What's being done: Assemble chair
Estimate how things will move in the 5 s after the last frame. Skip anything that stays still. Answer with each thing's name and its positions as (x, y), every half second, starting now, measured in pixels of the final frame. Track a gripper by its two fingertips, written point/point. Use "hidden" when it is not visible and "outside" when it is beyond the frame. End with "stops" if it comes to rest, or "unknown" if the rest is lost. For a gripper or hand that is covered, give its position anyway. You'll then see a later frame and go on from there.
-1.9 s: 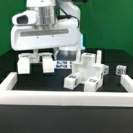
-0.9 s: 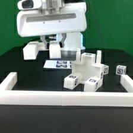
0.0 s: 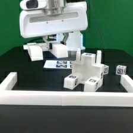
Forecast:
white chair back with legs: (44, 49) (45, 49) (47, 49) (52, 48) (60, 43) (71, 41) (79, 42) (87, 43) (91, 43) (92, 44) (92, 44)
gripper: (52, 49)/(61, 47) (52, 49)/(61, 48) (53, 49)/(62, 48) (54, 50)/(63, 50) (60, 43)/(68, 43) (75, 41)/(84, 42) (79, 43)/(87, 43) (90, 43)/(99, 43) (92, 43)/(101, 44) (94, 45)/(103, 46) (95, 45)/(104, 46)

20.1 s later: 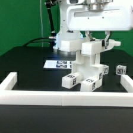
gripper: (94, 45)/(103, 46) (94, 45)/(103, 46) (96, 45)/(105, 46) (97, 45)/(106, 46) (97, 45)/(106, 46) (96, 45)/(105, 46) (96, 45)/(105, 46) (96, 45)/(105, 46) stops

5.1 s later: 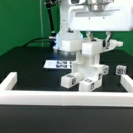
gripper: (95, 46)/(104, 46) (95, 45)/(104, 46) (97, 45)/(106, 46) (96, 45)/(105, 46) (96, 46)/(105, 46) (96, 46)/(105, 46) (95, 46)/(104, 46) (95, 46)/(104, 46) (92, 46)/(102, 46) (94, 46)/(103, 46) (94, 45)/(103, 46)

